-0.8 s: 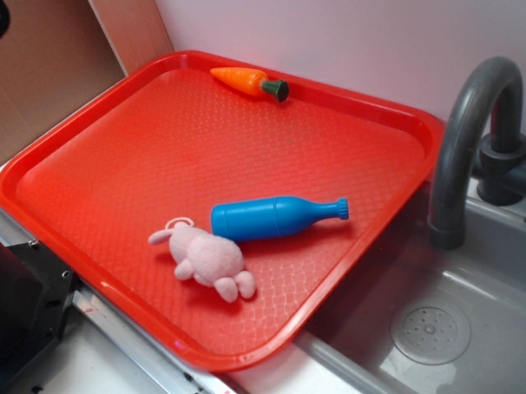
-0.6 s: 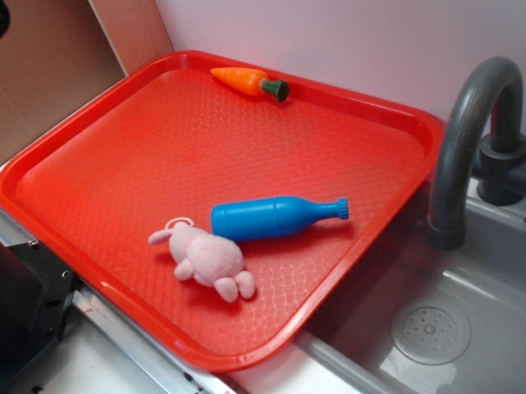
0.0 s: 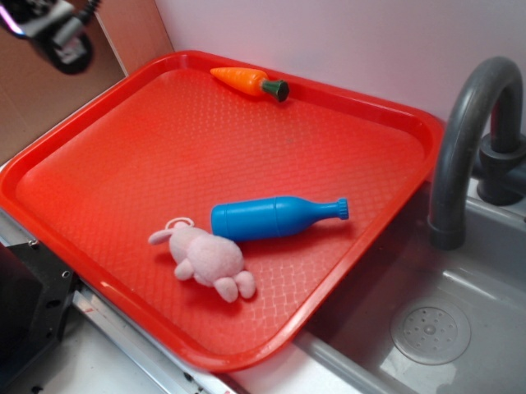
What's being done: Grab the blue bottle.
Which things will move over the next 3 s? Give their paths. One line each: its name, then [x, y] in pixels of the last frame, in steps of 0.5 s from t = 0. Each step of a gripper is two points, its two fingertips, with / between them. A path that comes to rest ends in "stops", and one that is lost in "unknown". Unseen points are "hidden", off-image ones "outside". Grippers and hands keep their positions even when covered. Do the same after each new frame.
blue plastic bottle: [275, 218] [275, 218] [275, 218] [274, 220] [259, 175] [241, 119] [223, 62]
robot's right gripper: [39, 29]/[78, 51] [203, 94]/[232, 130] [261, 154]/[278, 191] [277, 188]/[291, 235] [276, 204]/[289, 252] [276, 206]/[288, 246] [238, 87]/[265, 115]

